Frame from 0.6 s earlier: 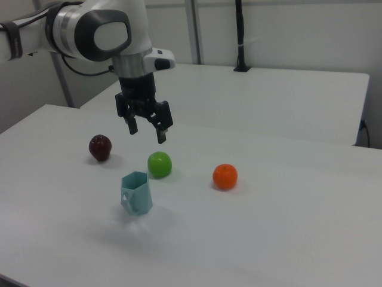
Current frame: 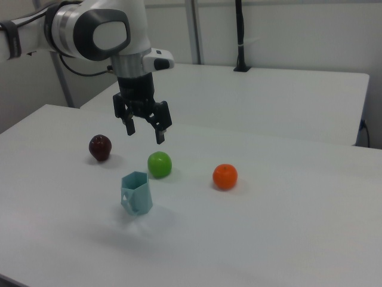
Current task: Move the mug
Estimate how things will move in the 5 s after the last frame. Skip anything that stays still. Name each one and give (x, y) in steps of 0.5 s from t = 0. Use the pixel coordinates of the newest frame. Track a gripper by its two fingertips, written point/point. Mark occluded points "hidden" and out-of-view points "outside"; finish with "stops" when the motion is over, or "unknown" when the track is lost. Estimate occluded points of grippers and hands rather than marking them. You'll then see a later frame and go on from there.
light blue hexagonal mug: (137, 193) (137, 193) (137, 193) (137, 193) (137, 193) (137, 192) (137, 189) (134, 179) (120, 149) (89, 153) (61, 157)
gripper: (161, 143)/(134, 135) (150, 155)/(122, 148) (147, 183)/(119, 177) (141, 200)/(114, 197) (137, 205)/(115, 203) (133, 209)/(120, 207) (130, 209)/(123, 208) (131, 201)/(124, 201) (118, 165)/(110, 166) (69, 155)/(61, 156) (66, 171)/(59, 173)

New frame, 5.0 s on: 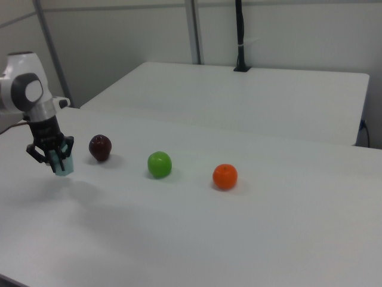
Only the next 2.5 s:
light blue hexagonal mug: (60, 157) (65, 160) (69, 163) stops
gripper: (64, 170)/(57, 172) (76, 174)/(70, 176) (82, 171)/(67, 177) (88, 149)/(60, 158) (113, 138)/(84, 142) (151, 140)/(127, 135)

